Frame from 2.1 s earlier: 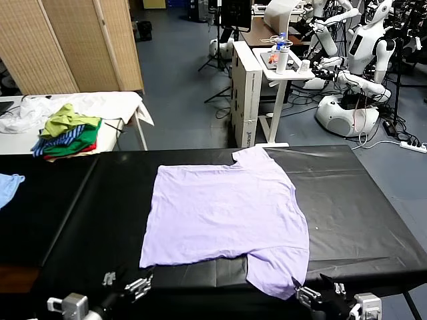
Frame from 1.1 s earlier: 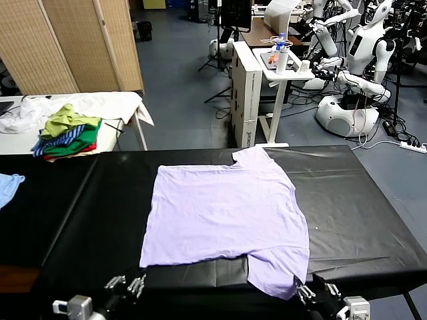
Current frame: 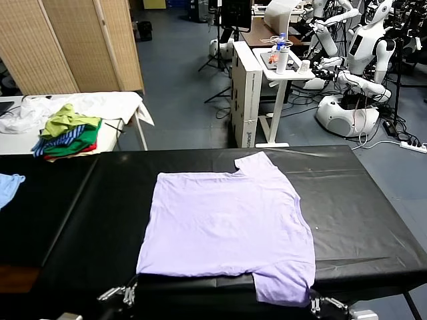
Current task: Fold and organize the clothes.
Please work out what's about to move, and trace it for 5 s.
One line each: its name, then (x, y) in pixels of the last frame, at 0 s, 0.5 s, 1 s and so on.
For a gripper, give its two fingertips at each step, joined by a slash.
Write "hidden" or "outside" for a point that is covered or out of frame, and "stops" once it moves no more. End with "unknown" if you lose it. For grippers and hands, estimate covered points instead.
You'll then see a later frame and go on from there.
lavender T-shirt: (232, 227) (232, 218) (230, 213) (229, 208) (228, 204) (228, 203) (228, 203) (227, 205) (222, 215) (215, 228) (215, 229)
robot's left gripper: (141, 270)/(144, 270) (141, 246)/(143, 245) (146, 227)/(148, 227) (146, 220)/(148, 220) (144, 220)/(155, 220) (136, 234)/(162, 235) (141, 237)/(158, 237) (147, 240)/(149, 240) (134, 256)/(137, 256) (127, 274)/(132, 274) (105, 273)/(136, 278)
robot's right gripper: (305, 267)/(302, 267) (302, 229)/(300, 229) (293, 206)/(291, 206) (290, 203)/(288, 204) (304, 211)/(279, 214) (310, 230)/(284, 234) (308, 231)/(291, 234) (303, 234)/(301, 234) (304, 249)/(301, 250) (309, 259)/(294, 263) (315, 242)/(286, 249)

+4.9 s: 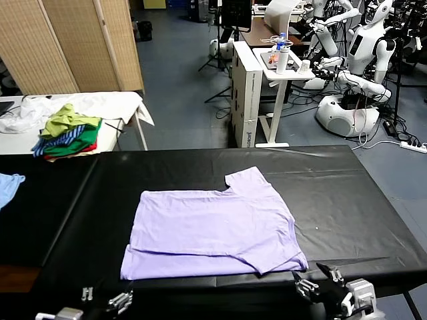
lavender T-shirt: (215, 229) (215, 229) (215, 229) (215, 229) (215, 229) (215, 229) (215, 229) (215, 229) (216, 229) (217, 237) (217, 242)
robot's left gripper: (106, 276)/(137, 280) (119, 232)/(146, 231) (133, 193)/(156, 192) (138, 187)/(159, 186) (137, 192)/(157, 191) (144, 194)/(151, 194) (147, 193)/(150, 193) (145, 191)/(147, 191) (139, 194)/(141, 194) (143, 216)/(145, 217) (142, 228)/(144, 229)
robot's right gripper: (316, 248)/(287, 255) (312, 200)/(286, 204) (294, 176)/(271, 179) (280, 171)/(259, 174) (275, 175)/(256, 179) (268, 178)/(260, 179) (264, 177)/(262, 177) (266, 167)/(264, 168) (276, 174)/(274, 175) (286, 205)/(284, 206) (291, 219)/(289, 219)

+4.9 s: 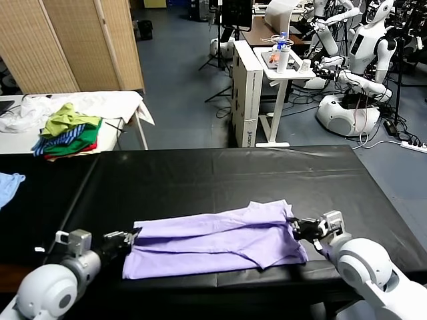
robot's left gripper: (143, 227)/(145, 228) (137, 233)/(140, 233) (135, 246)/(137, 246) (121, 240)/(147, 246) (122, 227)/(147, 229) (126, 231)/(150, 231) (132, 230)/(146, 230) (144, 227)/(146, 227) (144, 217)/(148, 217) (125, 223)/(150, 223) (126, 234)/(150, 232)
robot's right gripper: (289, 217)/(287, 218) (288, 221)/(286, 221) (286, 223)/(283, 224) (300, 213)/(276, 221) (295, 198)/(271, 201) (294, 199)/(272, 200) (285, 203)/(278, 203) (289, 202)/(286, 202) (295, 203)/(280, 204) (311, 200)/(286, 203) (318, 199)/(292, 202)

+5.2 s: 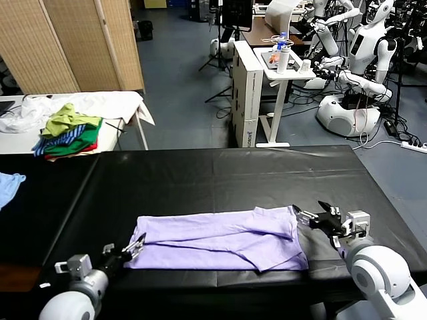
lavender T-shirt: (217, 241) (217, 241) (204, 241) (172, 241) (167, 240) (184, 239) (189, 239) stops
robot's left gripper: (126, 236)/(150, 234) (135, 237)/(150, 235) (131, 230)/(134, 230) (84, 226)/(89, 226) (120, 219)/(124, 219) (181, 220)/(185, 220) (199, 218)/(202, 218) (208, 218)/(212, 218) (211, 221)/(221, 221) (180, 206)/(206, 206) (156, 212)/(183, 212)
robot's right gripper: (319, 199)/(293, 202) (316, 197)/(290, 201) (317, 195)/(291, 198) (311, 202)/(285, 205) (320, 206)/(293, 208) (322, 218)/(295, 219) (320, 220)/(292, 222) (318, 221)/(291, 223) (306, 220)/(280, 224) (260, 218)/(238, 233) (246, 235)/(225, 249)

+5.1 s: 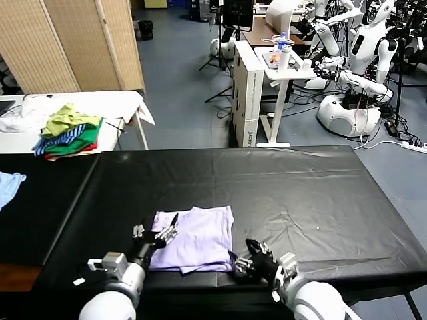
lavender T-shirt: (191, 241) (191, 241) (191, 241) (191, 241) (177, 239) (157, 236) (155, 236) (153, 237) (157, 239) (164, 241) (174, 242)
robot's left gripper: (155, 213)/(182, 213) (145, 213)/(170, 213) (140, 226)/(164, 222) (146, 233)/(165, 228) (150, 227)/(152, 226) (105, 210)/(108, 211) (74, 192)/(79, 192) (170, 213)/(173, 213) (192, 222)/(218, 224) (170, 214)/(197, 216) (158, 212)/(185, 213)
robot's right gripper: (248, 237)/(226, 250) (257, 229)/(233, 241) (275, 219)/(250, 229) (278, 217)/(252, 226) (280, 216)/(254, 224) (281, 218)/(256, 225) (280, 221)/(255, 228) (282, 226)/(256, 233) (269, 232)/(245, 237) (233, 240)/(210, 243) (215, 246)/(204, 249)

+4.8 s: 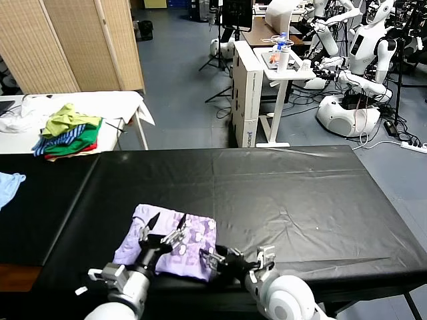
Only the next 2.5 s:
lavender T-shirt: (167, 243) (183, 241) (198, 240) (211, 239) stops
robot's left gripper: (163, 213)/(190, 214) (152, 211)/(179, 211) (145, 213)/(172, 212) (141, 219)/(168, 218) (124, 237)/(154, 236) (119, 252)/(150, 250)
robot's right gripper: (217, 245)/(199, 249) (226, 240)/(223, 240) (257, 230)/(254, 230) (280, 214)/(256, 222) (299, 208)/(272, 216) (316, 240)/(286, 247)

